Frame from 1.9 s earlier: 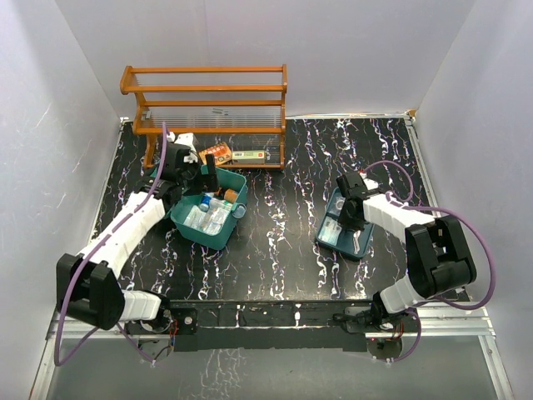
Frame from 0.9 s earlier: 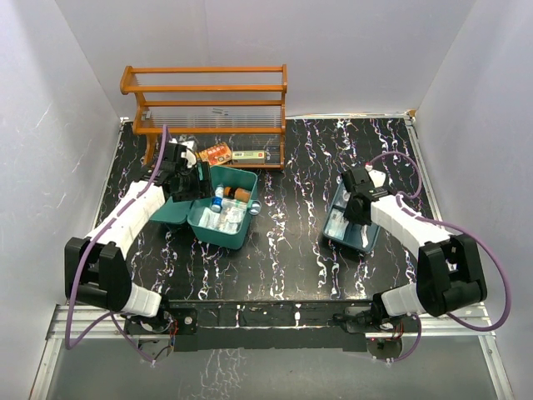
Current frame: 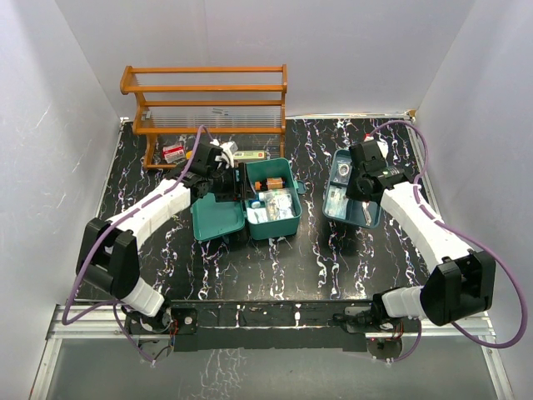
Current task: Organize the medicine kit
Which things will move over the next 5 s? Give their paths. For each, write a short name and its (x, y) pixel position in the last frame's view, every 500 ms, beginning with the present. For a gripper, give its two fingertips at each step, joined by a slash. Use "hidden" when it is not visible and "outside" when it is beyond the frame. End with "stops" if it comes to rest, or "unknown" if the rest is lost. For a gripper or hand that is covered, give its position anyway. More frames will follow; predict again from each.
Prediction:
teal medicine box with hinged lid: (249, 201) (251, 202) (258, 206) stops
blue divided tray with supplies: (352, 189) (350, 188) (342, 184) (317, 190) (290, 196) (282, 199) (282, 199) (282, 199) (283, 198) stops
robot's left gripper: (238, 198)/(254, 196) (238, 192)/(245, 190) (253, 194)/(258, 194) (233, 192)/(249, 189) (186, 195)/(206, 190) (184, 202)/(205, 196) stops
robot's right gripper: (353, 195)/(356, 196) (352, 197)/(355, 197) (342, 191)/(344, 192) (301, 194)/(304, 194) (285, 197)/(288, 198) (285, 202)/(287, 202) (284, 204)/(287, 204) (284, 204)/(286, 204) (282, 203)/(284, 203) (286, 204)/(288, 204) (286, 205)/(288, 205)

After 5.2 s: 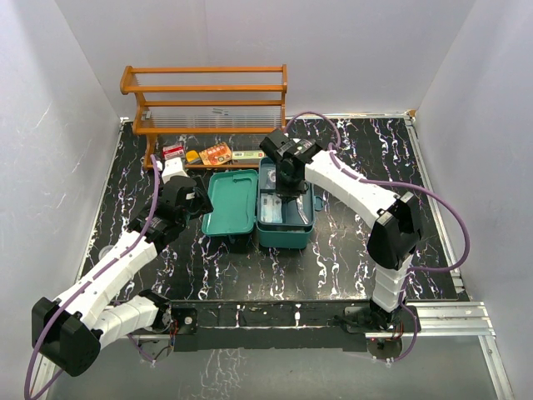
robot's left gripper: (185, 204)/(206, 198) (184, 205)/(205, 199) (184, 206)/(205, 200) (183, 206)/(205, 200) (183, 208)/(204, 202) (183, 208)/(205, 202) (180, 208)/(205, 197) (187, 205)/(211, 193) (210, 208)/(222, 191) (214, 199)/(222, 183) (216, 182)/(222, 168)
robot's right gripper: (286, 200)/(288, 200) (293, 195)/(296, 195) (289, 198)/(292, 198) (286, 204)/(288, 204) (287, 206)/(289, 206) (287, 208)/(290, 208) (283, 195)/(296, 195) (308, 185)/(322, 188) (312, 175)/(325, 178) (315, 173)/(328, 177) (321, 175)/(333, 179)

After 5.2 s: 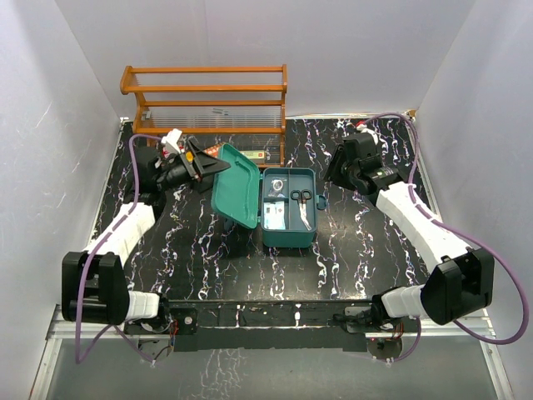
teal medicine box with hinged lid: (266, 200) (285, 201) (289, 205) (287, 205) (270, 207) (261, 207) (260, 207) stops
robot's left gripper: (224, 178)/(230, 164) (262, 173)/(270, 162) (266, 178)/(275, 166) (253, 194)/(269, 184) (244, 195)/(260, 188) (235, 198)/(253, 191) stops
robot's right gripper: (325, 175)/(337, 179) (344, 170)/(355, 176) (332, 168)/(345, 173) (312, 189)/(322, 193) (294, 194)/(297, 195) (289, 194)/(304, 199) (287, 202)/(306, 214) (282, 194)/(296, 206) (279, 200)/(293, 213) (278, 200)/(289, 212) (275, 199)/(288, 208)

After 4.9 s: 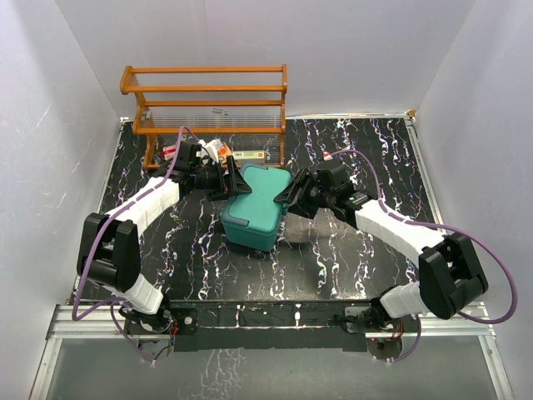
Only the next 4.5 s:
teal medicine box with hinged lid: (256, 207) (256, 207) (256, 207) (255, 206) (254, 206) (261, 204) (278, 198) stops
robot's left gripper: (233, 197)/(251, 191) (233, 197)/(251, 192) (233, 197)/(251, 192) (233, 197)/(251, 192) (233, 196)/(250, 190) (235, 196)/(249, 188) (252, 198)/(265, 190) (216, 194)/(243, 185) (162, 179)/(195, 178) (145, 184)/(181, 184)
robot's right gripper: (276, 199)/(288, 209) (277, 200)/(288, 207) (278, 200)/(287, 205) (274, 199)/(286, 206) (273, 197)/(285, 204) (277, 194)/(288, 201) (301, 179)/(311, 184) (331, 169)/(359, 178) (377, 167)/(414, 179) (398, 172)/(436, 186)

